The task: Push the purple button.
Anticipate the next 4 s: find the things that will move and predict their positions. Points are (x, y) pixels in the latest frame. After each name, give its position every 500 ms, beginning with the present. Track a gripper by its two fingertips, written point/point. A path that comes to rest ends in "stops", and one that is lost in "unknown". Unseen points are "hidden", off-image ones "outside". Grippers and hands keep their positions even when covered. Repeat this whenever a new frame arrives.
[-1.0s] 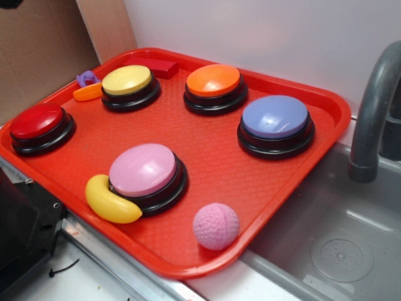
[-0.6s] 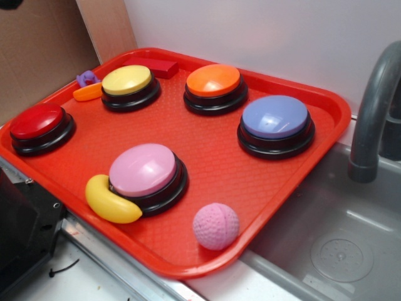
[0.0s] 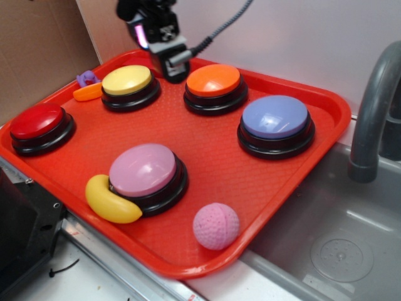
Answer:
robot's right gripper: (155, 48)/(178, 71) (170, 54)/(191, 78) (217, 75)/(240, 98) (254, 97)/(292, 115) (264, 103)/(305, 123) (258, 107)/(298, 125) (250, 94)/(289, 113) (242, 84)/(279, 104) (229, 71)/(267, 90)

